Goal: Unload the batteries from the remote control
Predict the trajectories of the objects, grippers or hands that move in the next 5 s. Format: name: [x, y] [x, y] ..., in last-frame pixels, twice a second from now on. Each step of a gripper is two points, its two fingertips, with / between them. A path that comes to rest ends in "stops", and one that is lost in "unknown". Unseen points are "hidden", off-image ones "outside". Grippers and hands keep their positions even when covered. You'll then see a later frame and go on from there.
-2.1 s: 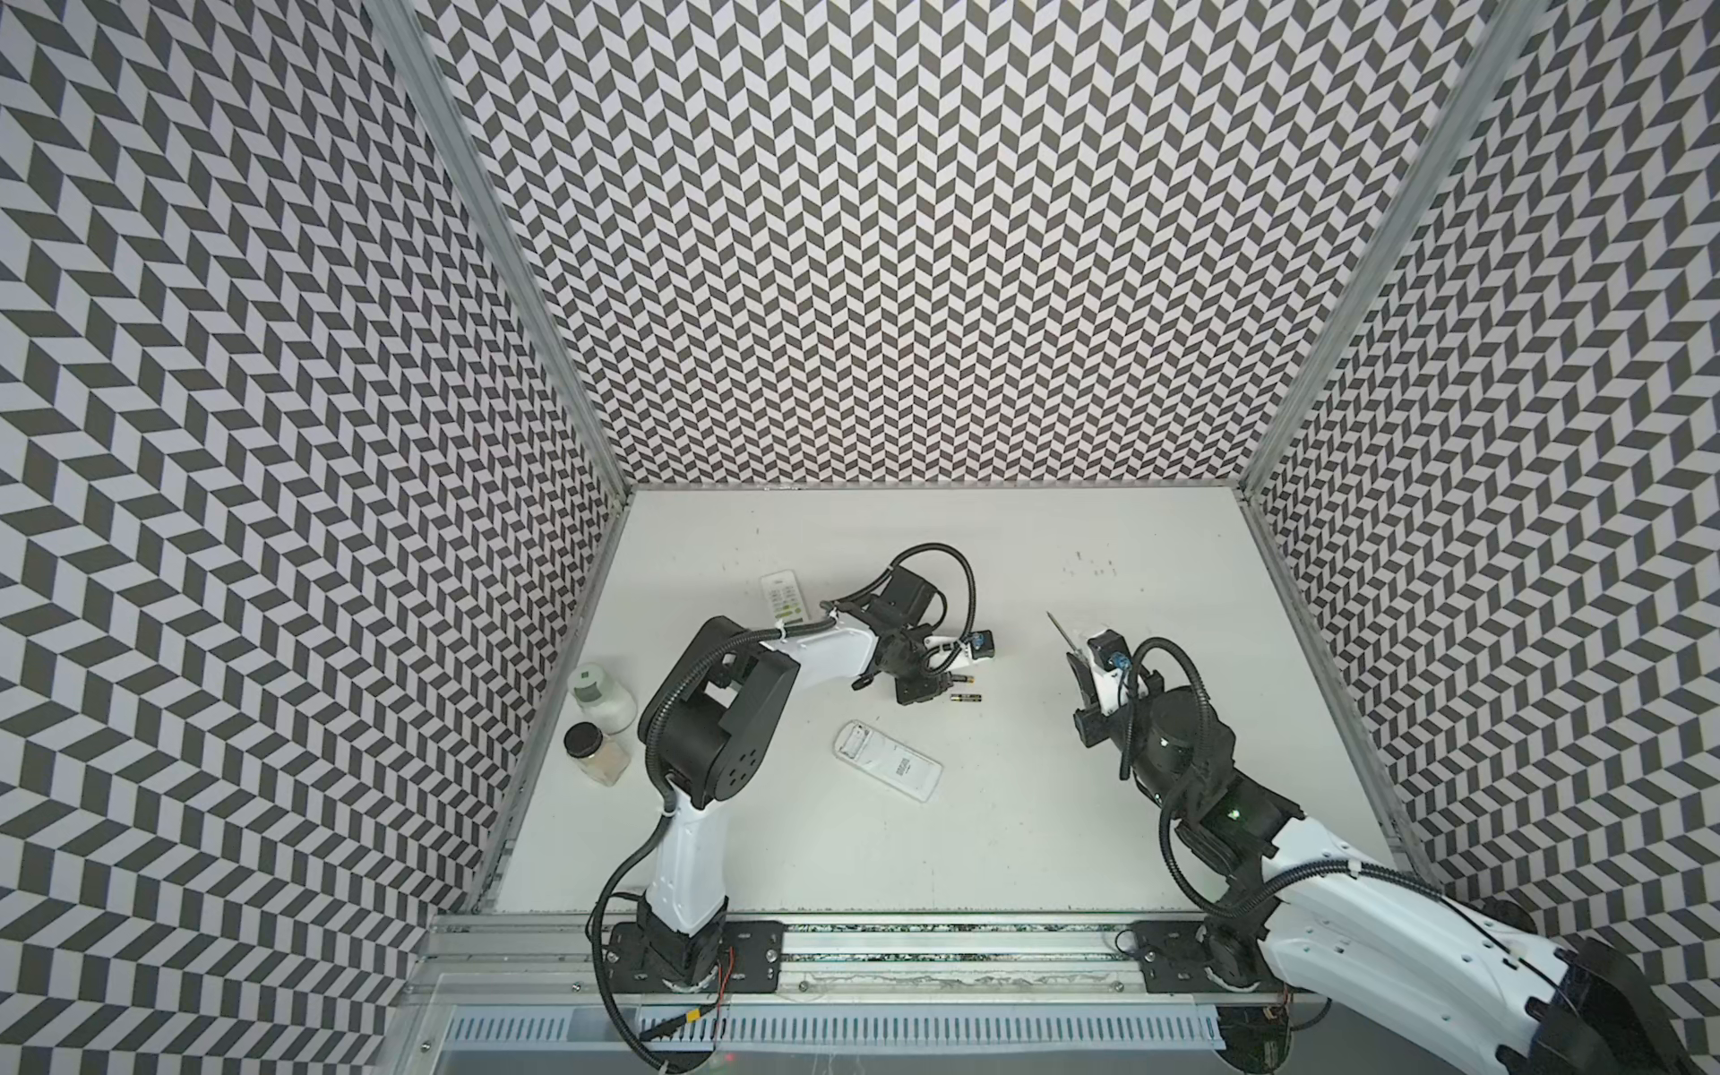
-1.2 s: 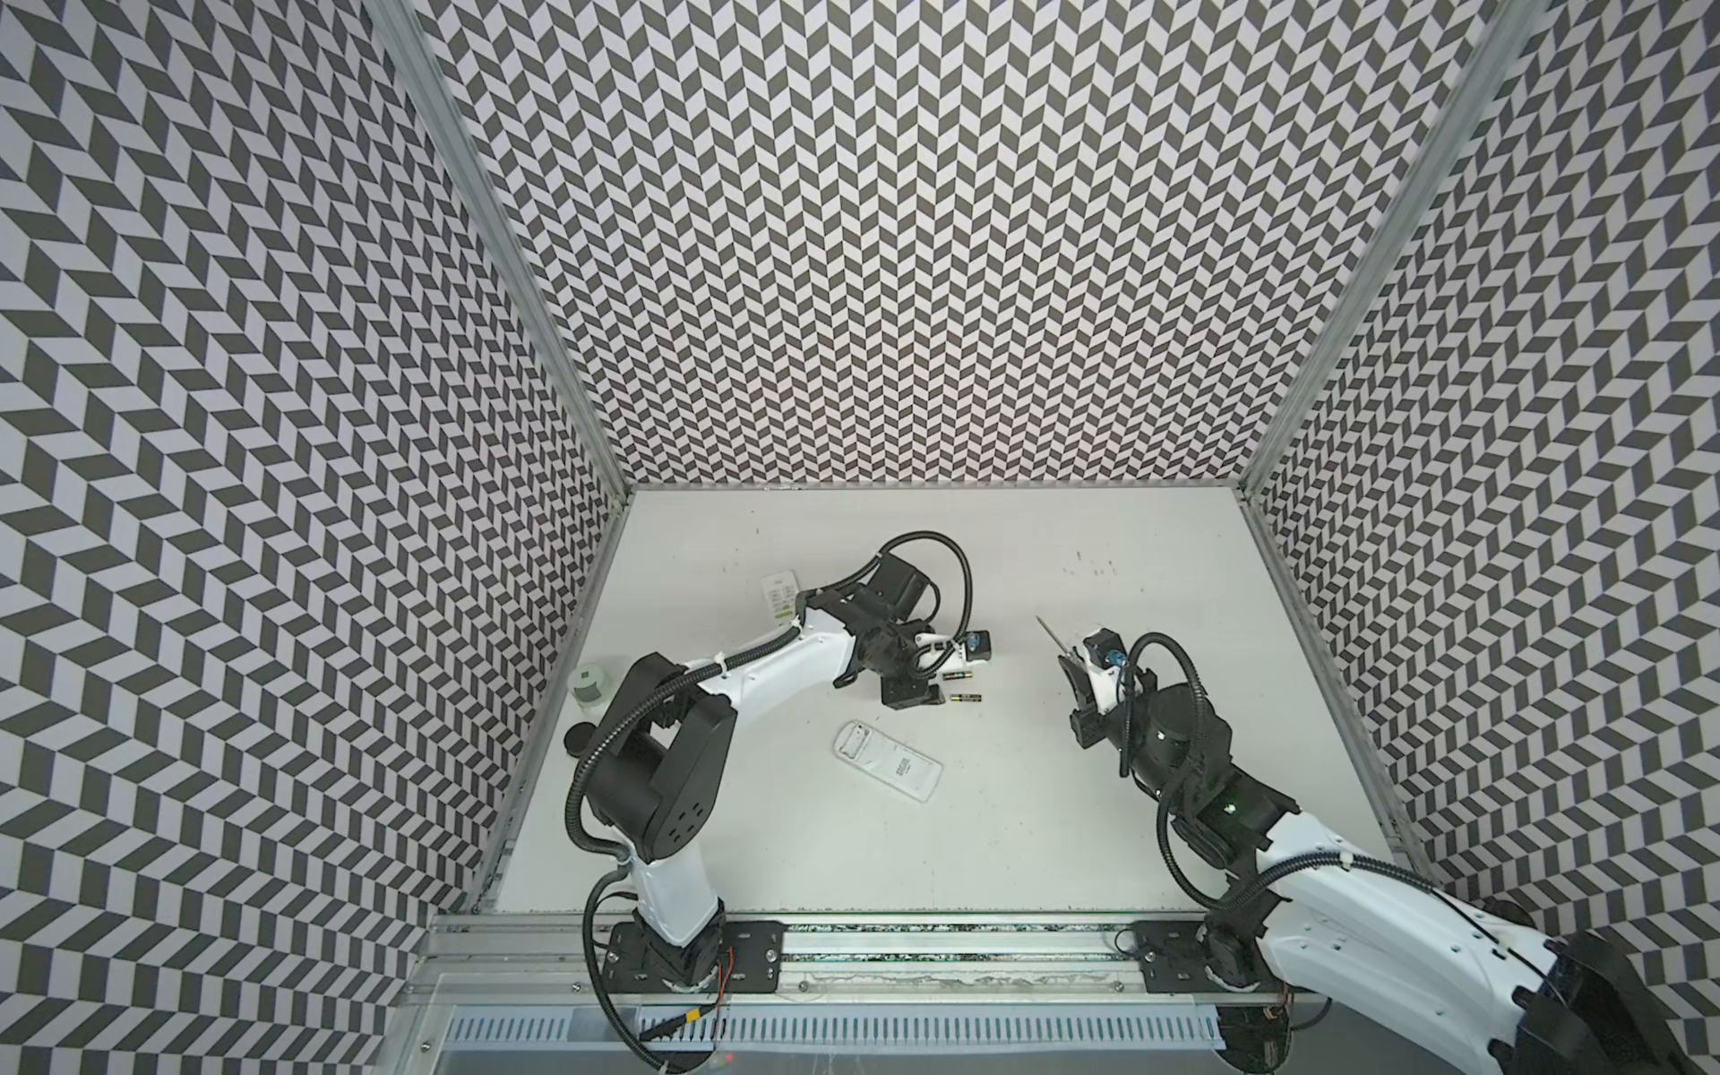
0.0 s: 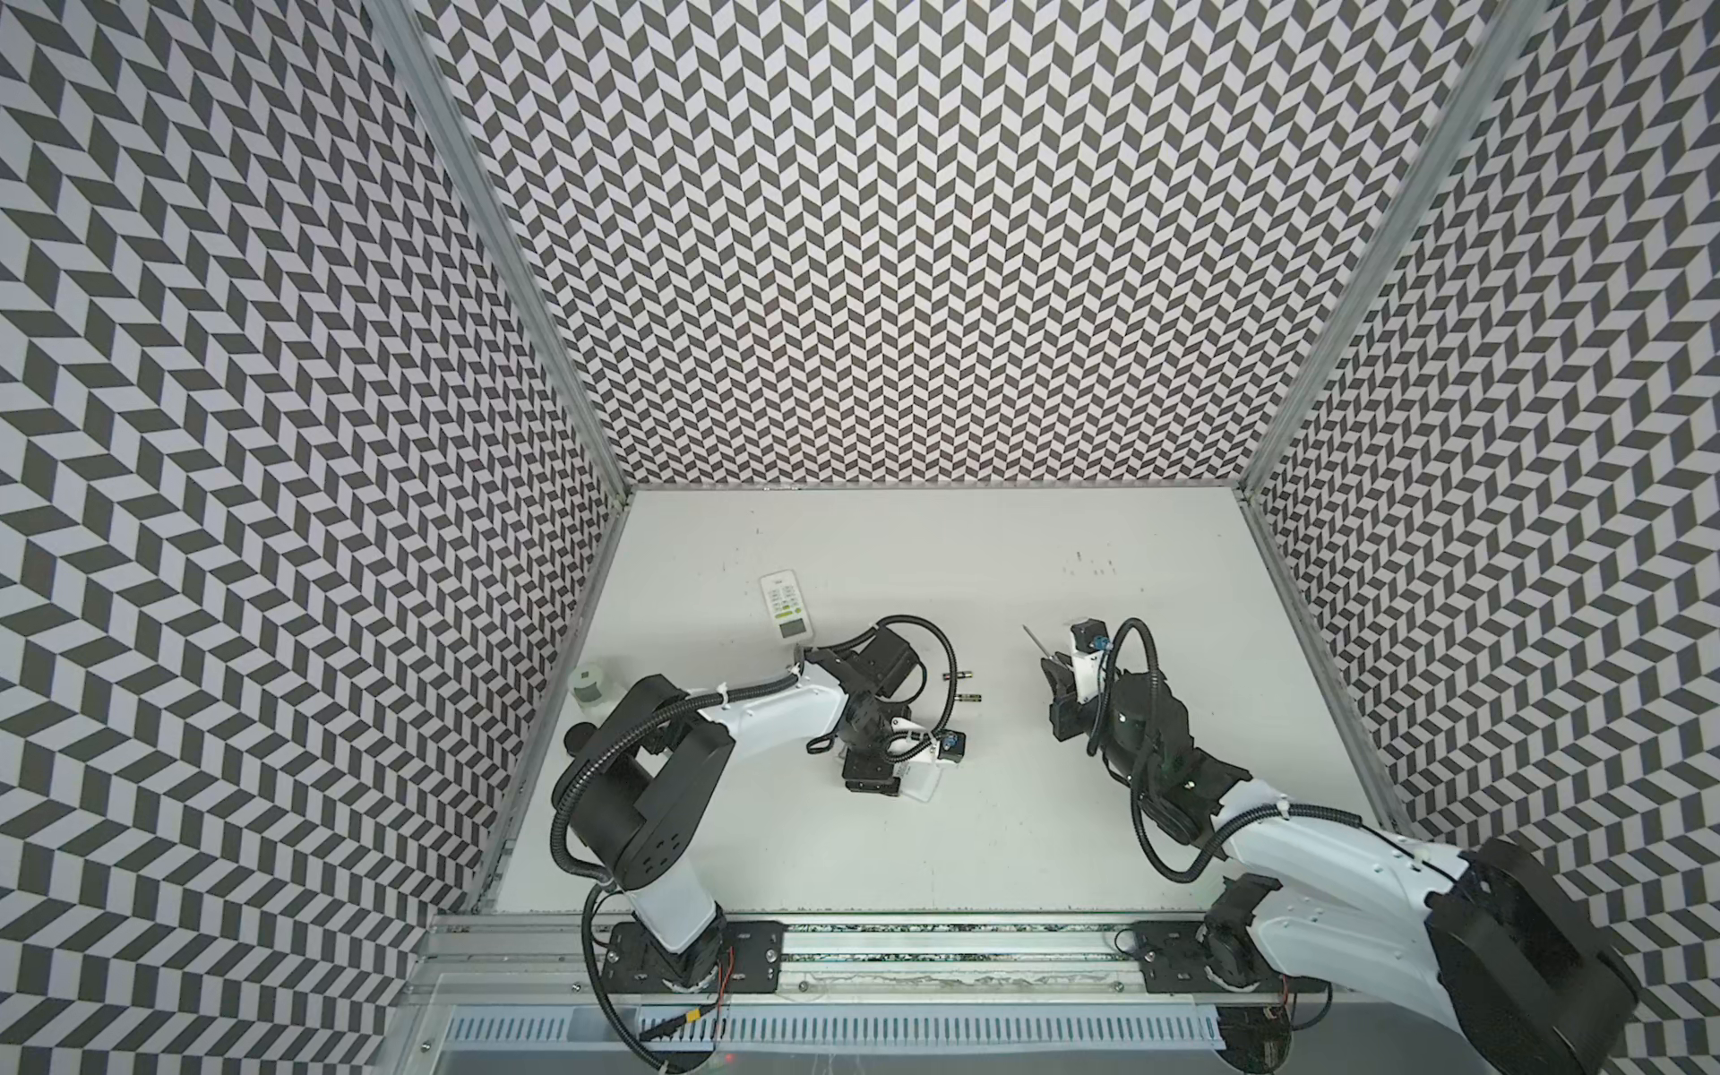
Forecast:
slim white remote control: [887, 758] [836, 749] [777, 734] stops
white remote with yellow batteries: [785, 605] [785, 605] [785, 605] hidden hidden hidden hidden hidden hidden hidden [838, 575]
clear-handled screwdriver: [1048, 653] [1038, 655] [1029, 658] [1017, 666] [991, 674] stops
robot's left gripper: [902, 746]/[894, 794] [860, 748]/[861, 788] [767, 727]/[783, 765] [745, 644]/[783, 687] [731, 589]/[790, 610] [726, 613]/[789, 617] [751, 613]/[813, 612] [766, 633]/[823, 627] [771, 631]/[811, 626] [788, 631]/[816, 628] [814, 601]/[842, 607]
robot's right gripper: [1045, 660]/[1056, 657] [1037, 661]/[1047, 659] [1023, 653]/[1032, 653] [1023, 658]/[1037, 657] [1022, 659]/[1042, 658] [1012, 645]/[1048, 641] [1024, 652]/[1085, 642] [1026, 663]/[1087, 652] stops

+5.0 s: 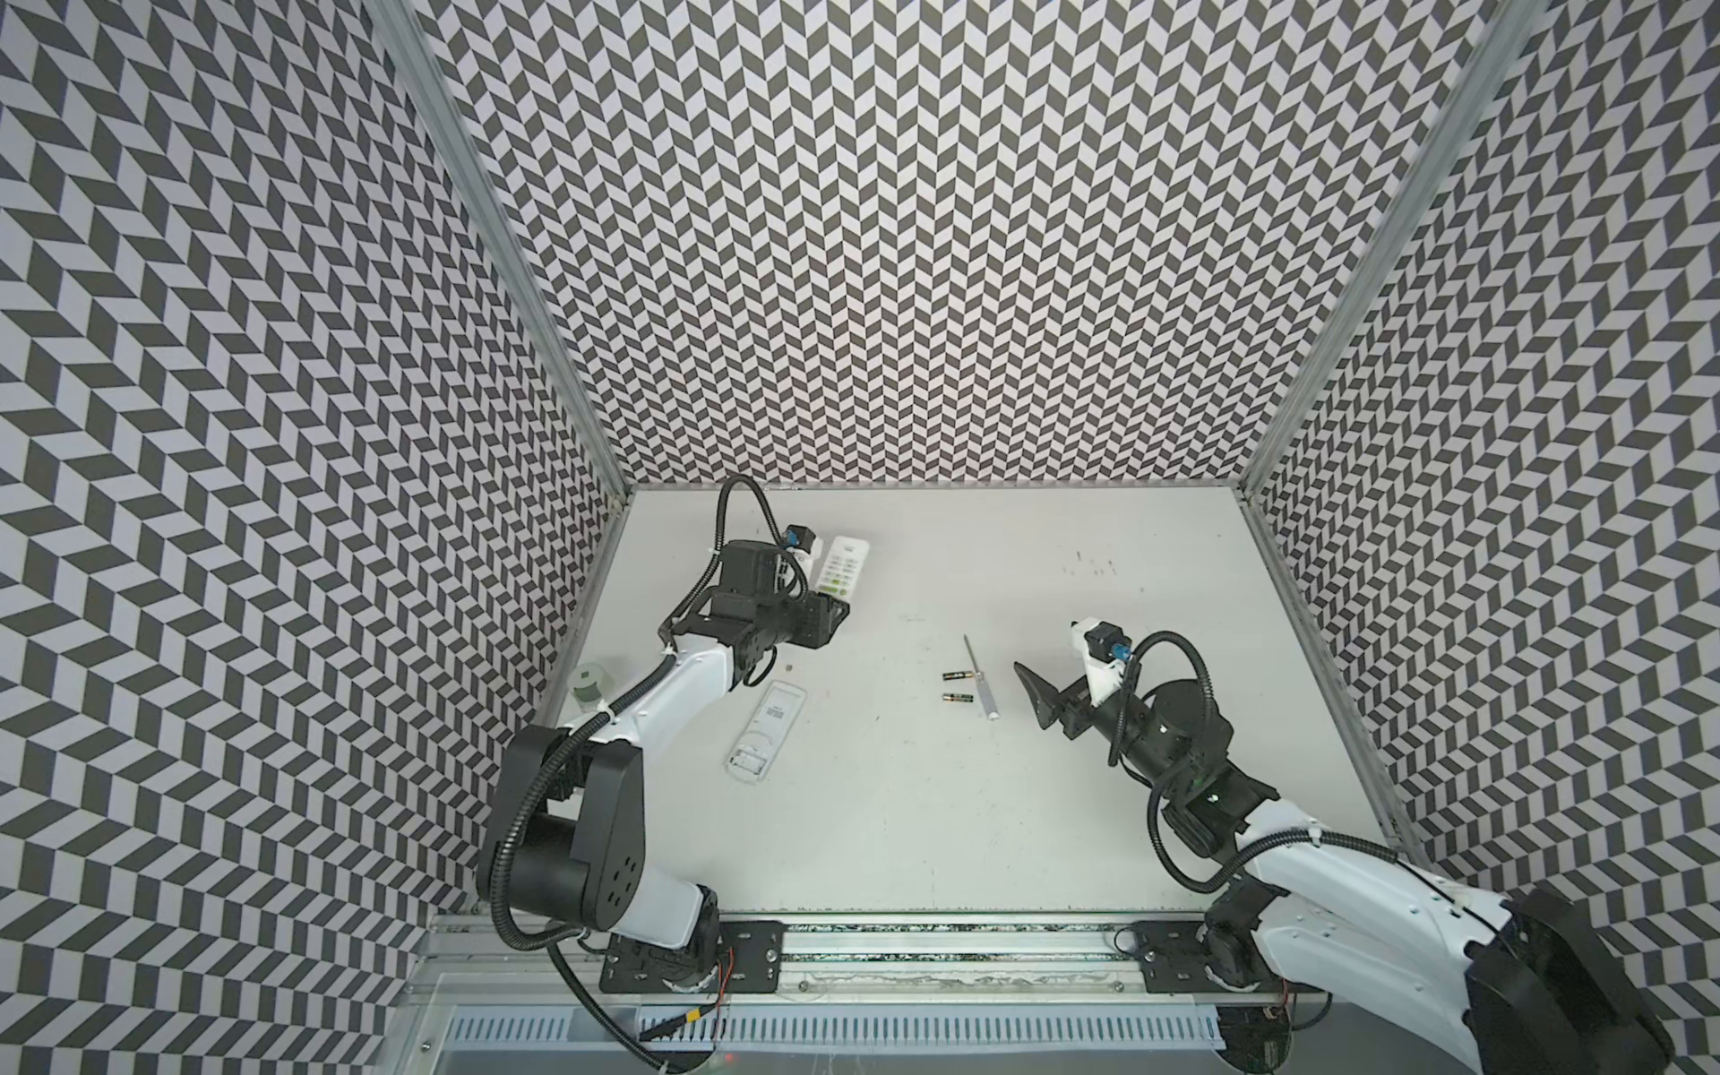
white remote with yellow batteries: [838, 575] [871, 599] [892, 632] [908, 660] [909, 666] [910, 665] [906, 672] [903, 682] [891, 677] [864, 641] [858, 624]
white battery cover: hidden hidden hidden hidden hidden hidden hidden [922, 701] [910, 698] [886, 656] [885, 637]
robot's left gripper: [814, 601]/[842, 607] [837, 615]/[859, 633] [862, 637]/[877, 663] [869, 651]/[881, 680] [866, 645]/[882, 684] [873, 634]/[890, 679] [882, 624]/[897, 672] [900, 658]/[904, 678] [901, 663]/[903, 673] [858, 611]/[864, 618] [846, 600]/[853, 604]
robot's right gripper: [1015, 666]/[1068, 628] [949, 697]/[987, 635] [939, 685]/[951, 635] [935, 653]/[937, 635] [938, 662]/[939, 653] [942, 674]/[945, 664] [936, 698]/[939, 687] [922, 713]/[923, 702] [922, 714]/[926, 684] [942, 670]/[961, 641] [908, 654]/[932, 638]

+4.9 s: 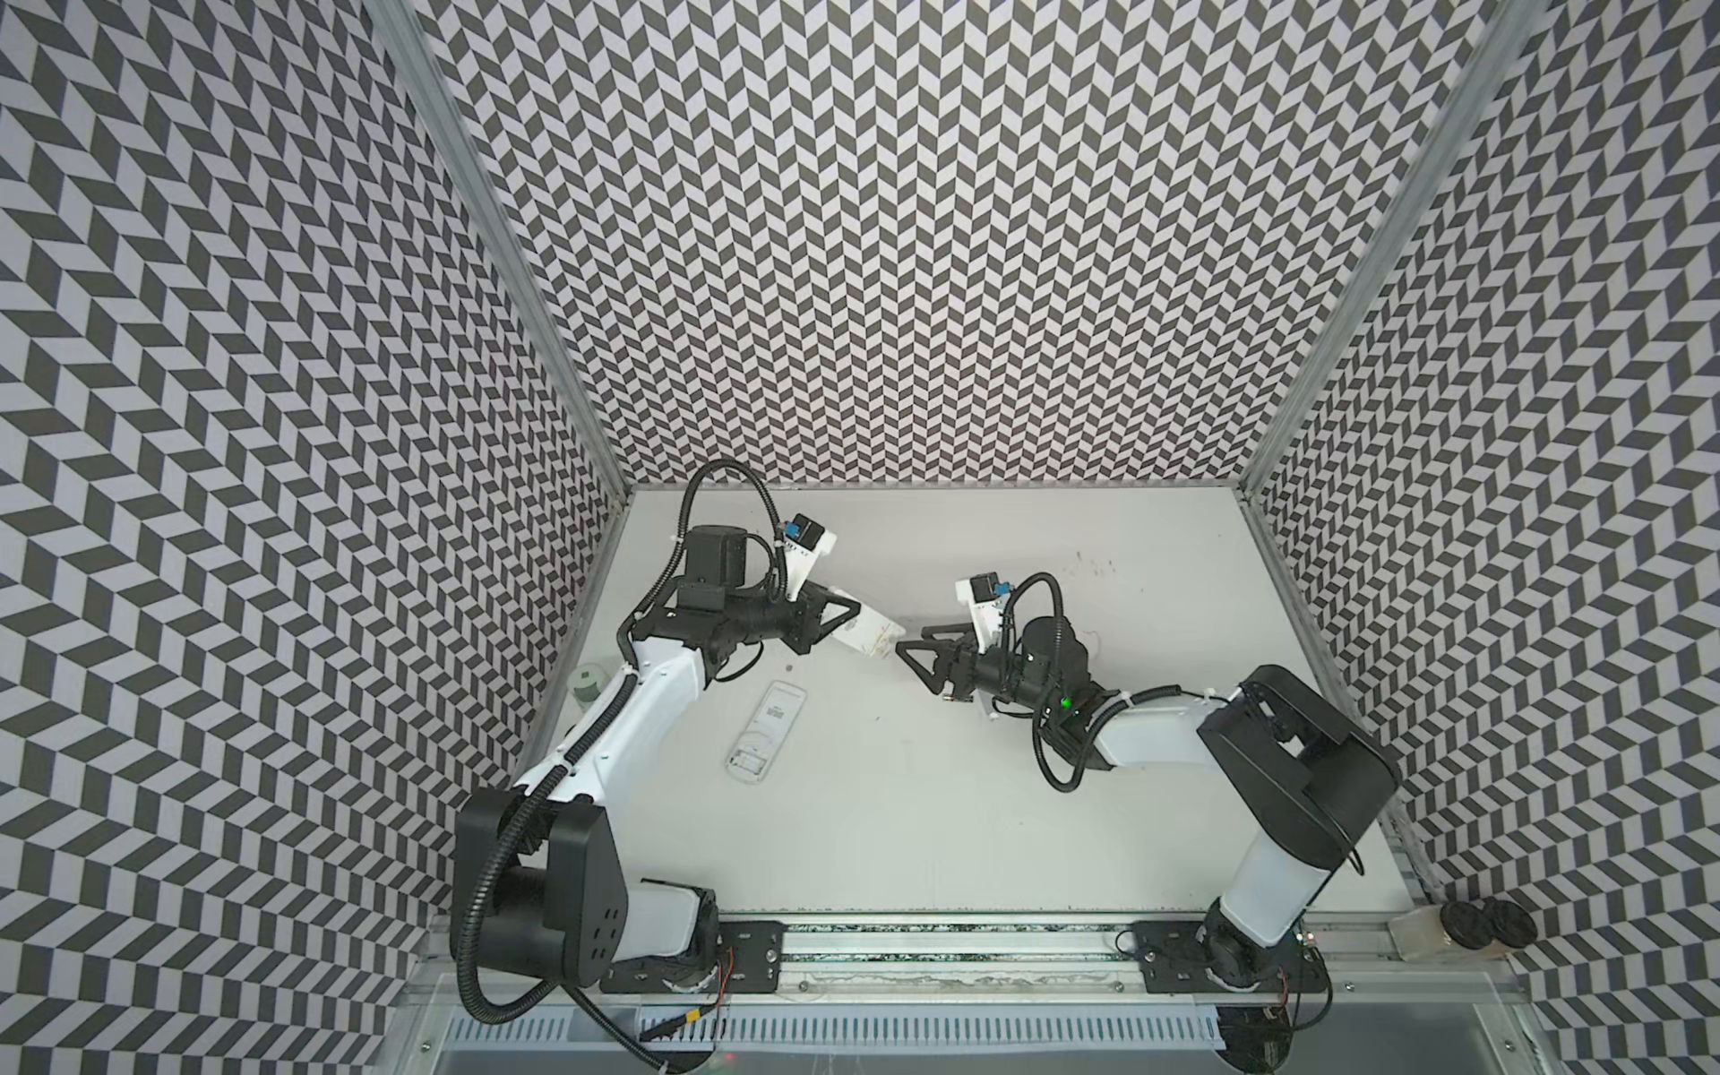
white remote with yellow batteries: [857, 623] [859, 625] [859, 625] [858, 624] [857, 622] [854, 623] [847, 622] [829, 615] [817, 610] stops
white battery cover: [884, 637] [886, 639] [887, 639] [887, 637] [887, 636] [892, 659] [888, 709] [884, 728] stops
robot's left gripper: [843, 603]/[850, 607] [849, 599]/[855, 603] [848, 599]/[854, 603] [844, 596]/[850, 601] [847, 596]/[853, 600] [843, 599]/[850, 603] [841, 598]/[847, 602] [815, 590]/[822, 593] [804, 588]/[811, 590] stops
robot's right gripper: [916, 659]/[939, 640] [884, 640]/[907, 632] [881, 635]/[895, 632] [893, 632]/[899, 631] [890, 636]/[895, 633] [881, 639]/[884, 636] [891, 642]/[893, 639] [905, 667]/[916, 655] [892, 705]/[905, 681] [878, 727]/[887, 701] [883, 713]/[884, 710]

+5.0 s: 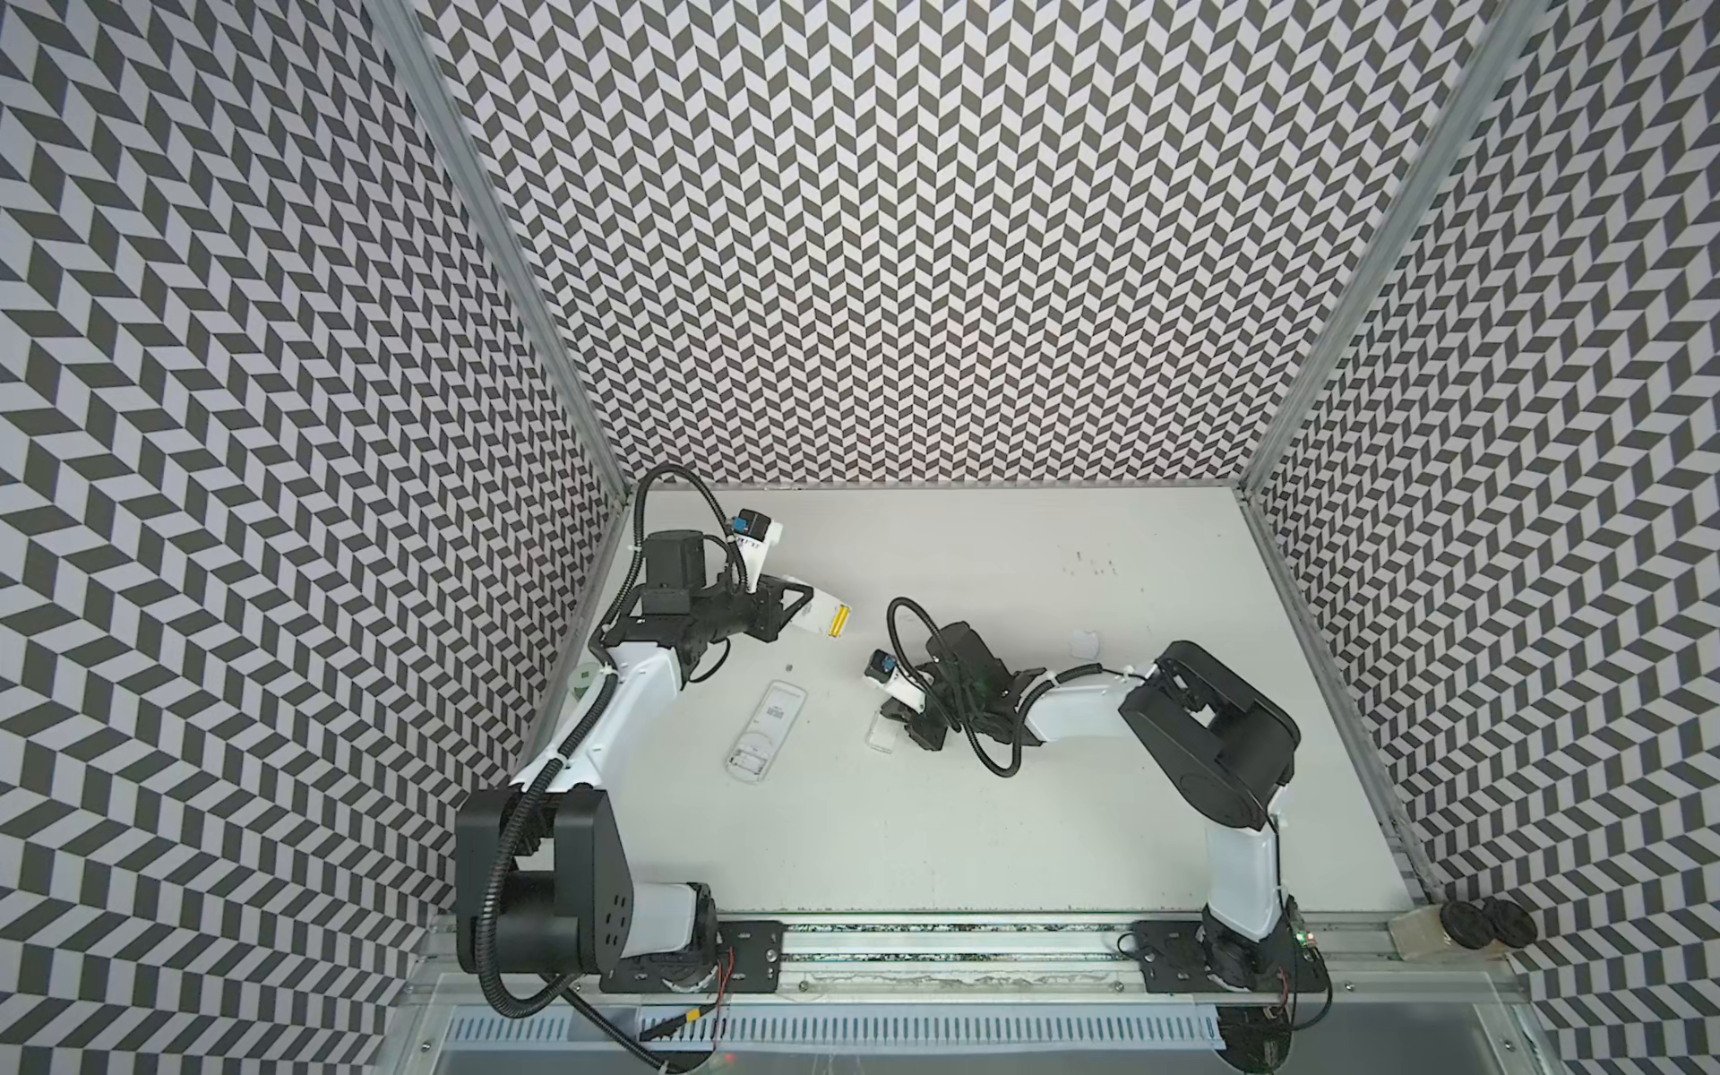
white remote with yellow batteries: [812, 610] [825, 640] [832, 650] [833, 651] [839, 649] [843, 656] stops
clear-handled screwdriver: hidden [981, 677] [981, 677] [981, 677] [981, 677] [981, 677] [981, 677] [981, 677] [997, 642] [982, 647] [963, 658]
white battery cover: [884, 731] [962, 661] [1037, 677] [1072, 680] [1078, 685] hidden hidden [1078, 685] hidden hidden hidden
robot's left gripper: [799, 587]/[806, 589] [810, 618]/[816, 618] [823, 631]/[829, 629] [822, 633]/[828, 630] [826, 634]/[833, 631] [822, 652]/[839, 643] [787, 631]/[825, 623] [740, 505]/[802, 515] [772, 573]/[821, 580] [846, 562]/[868, 621] [920, 628]/[918, 708]
robot's right gripper: [883, 713]/[884, 710] [971, 645]/[973, 643] [1069, 670]/[1072, 670] [1096, 680]/[1105, 682] [1072, 672]/[1098, 675] [991, 691]/[1019, 683] [983, 702]/[1010, 692] [984, 709]/[1000, 703] [1005, 670]/[1014, 667] [990, 672]/[997, 666] [991, 689]/[996, 681]

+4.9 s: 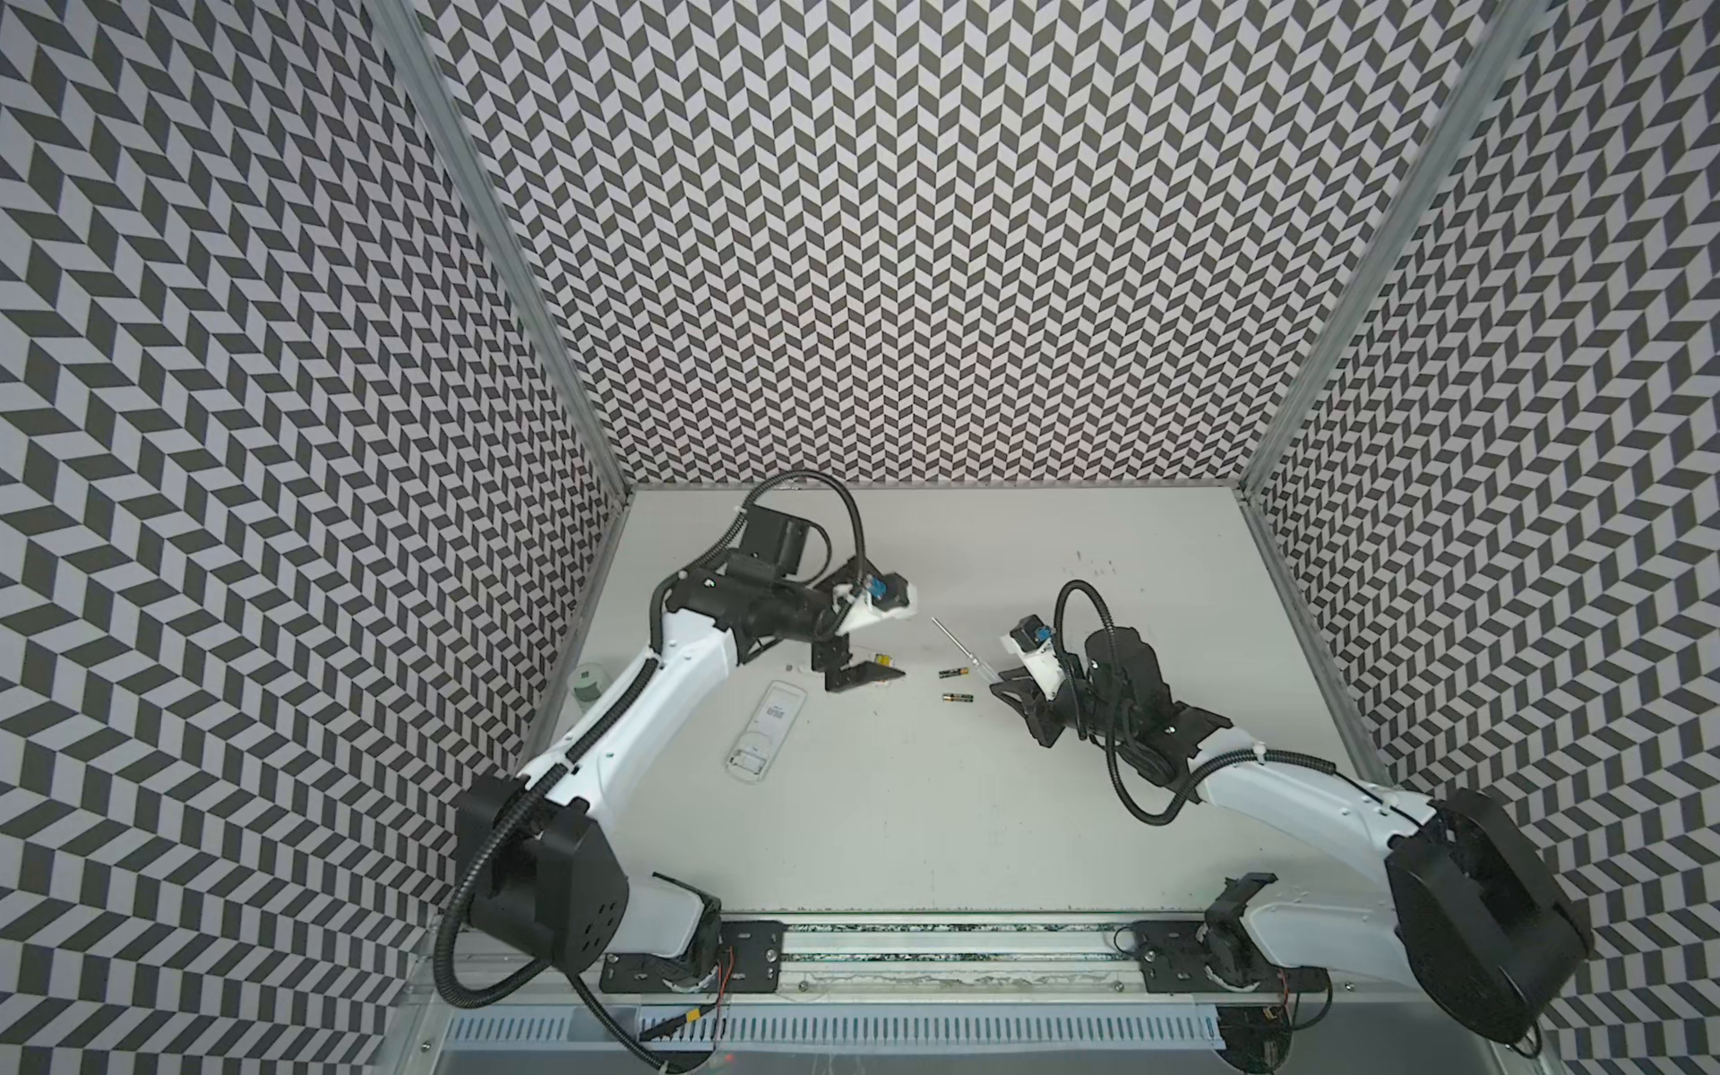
clear-handled screwdriver: [970, 650] [943, 680] [930, 693] [930, 683] [931, 683] [935, 667] [945, 628] [942, 597] stops
robot's left gripper: [896, 593]/[901, 670] [883, 615]/[889, 696] [871, 636]/[877, 708] [895, 644]/[901, 687] [902, 653]/[906, 680] [909, 667]/[910, 670] [905, 619]/[906, 621] [896, 588]/[897, 590] stops
robot's right gripper: [991, 688]/[998, 681] [972, 712]/[975, 702] [959, 717]/[959, 708] [958, 707]/[959, 697] [962, 699]/[964, 688] [961, 702]/[963, 684] [1008, 643]/[1028, 613] [992, 627]/[1016, 587] [972, 619]/[972, 584] [945, 611]/[937, 590] [938, 617]/[931, 597]

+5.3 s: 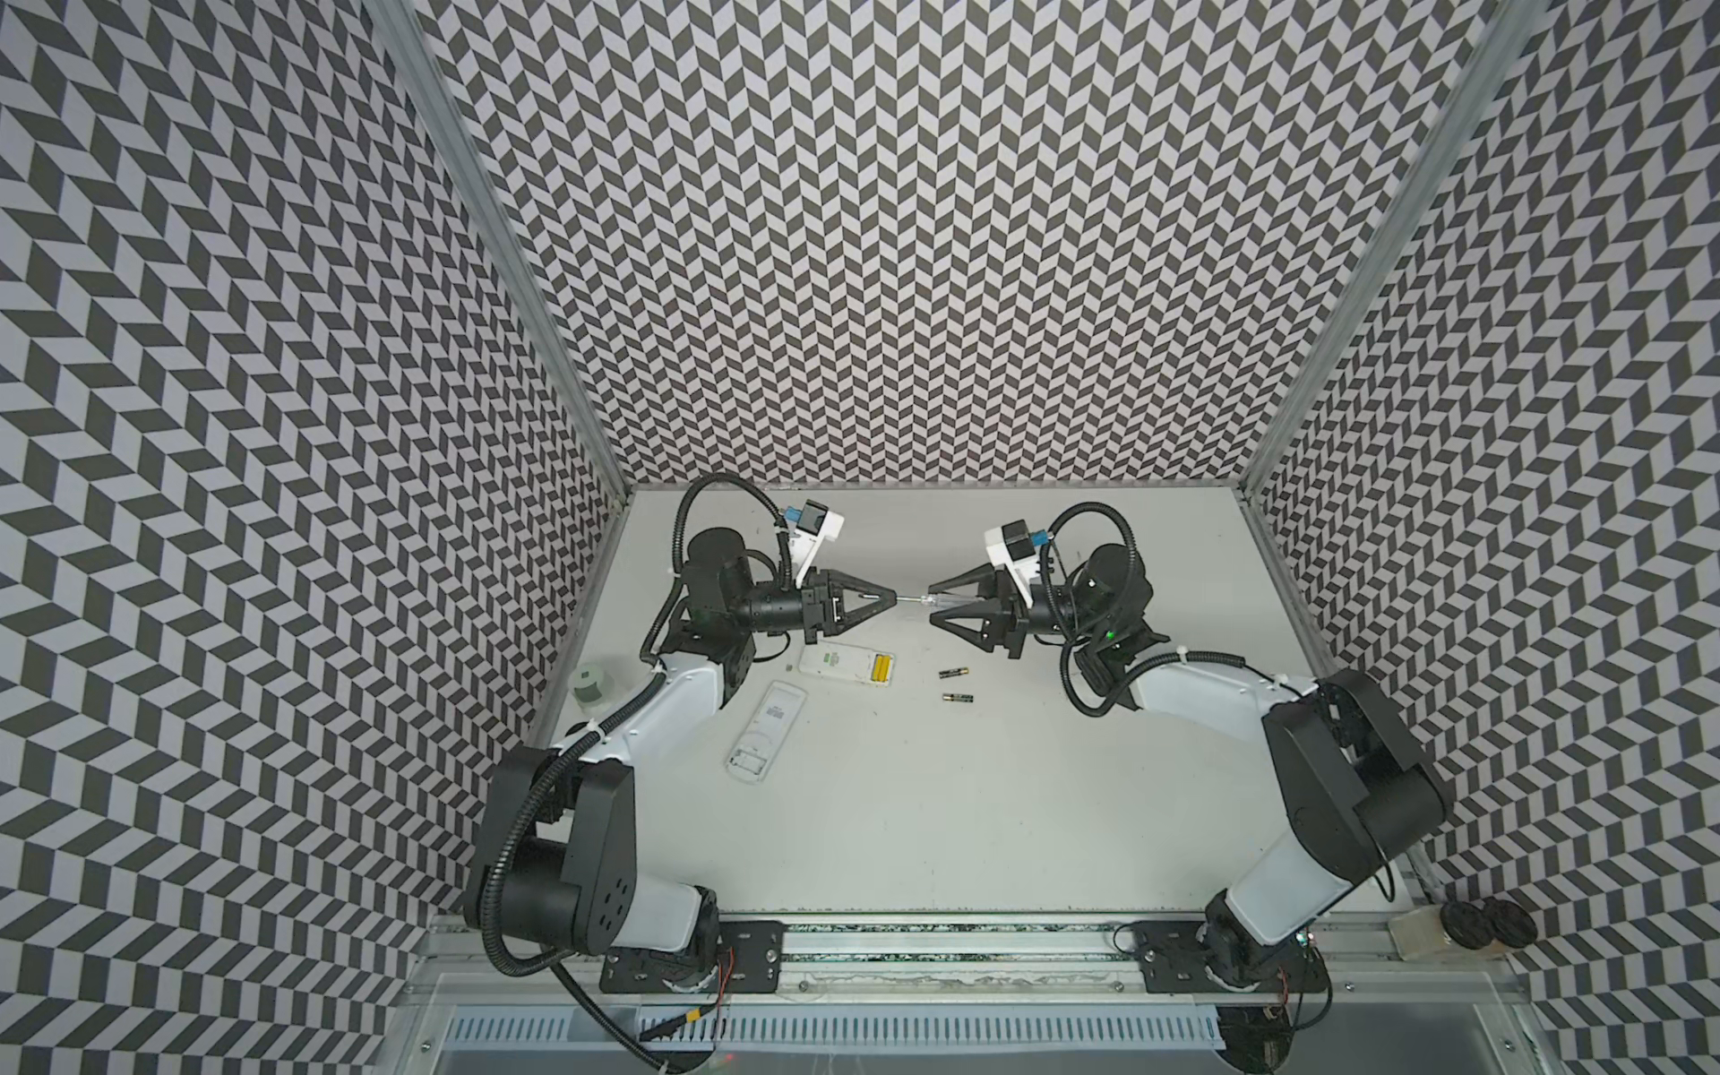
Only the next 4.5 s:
white remote with yellow batteries: [847, 661] [847, 661] [847, 661] [847, 661] [847, 662] [847, 663] [850, 667] [864, 697] [870, 744] [868, 742]
clear-handled screwdriver: [933, 599] [935, 607] [930, 613] [937, 635] [953, 677] [961, 689] [966, 690] [970, 688] [958, 721] [945, 735]
robot's left gripper: [894, 594]/[895, 595] [896, 596]/[896, 597] [879, 582]/[885, 604] [848, 550]/[871, 610] [848, 629]/[851, 695] [844, 645]/[844, 708] [855, 640]/[854, 689] [872, 681]/[868, 713] [878, 723]/[876, 766] [874, 714]/[875, 761]
robot's right gripper: [930, 615]/[929, 591] [935, 621]/[934, 605] [940, 617]/[941, 606] [958, 655]/[961, 644] [969, 688]/[972, 676] [975, 699]/[978, 687] [977, 698]/[981, 687] [981, 699]/[985, 687] [969, 732]/[972, 721] [946, 743]/[948, 732]

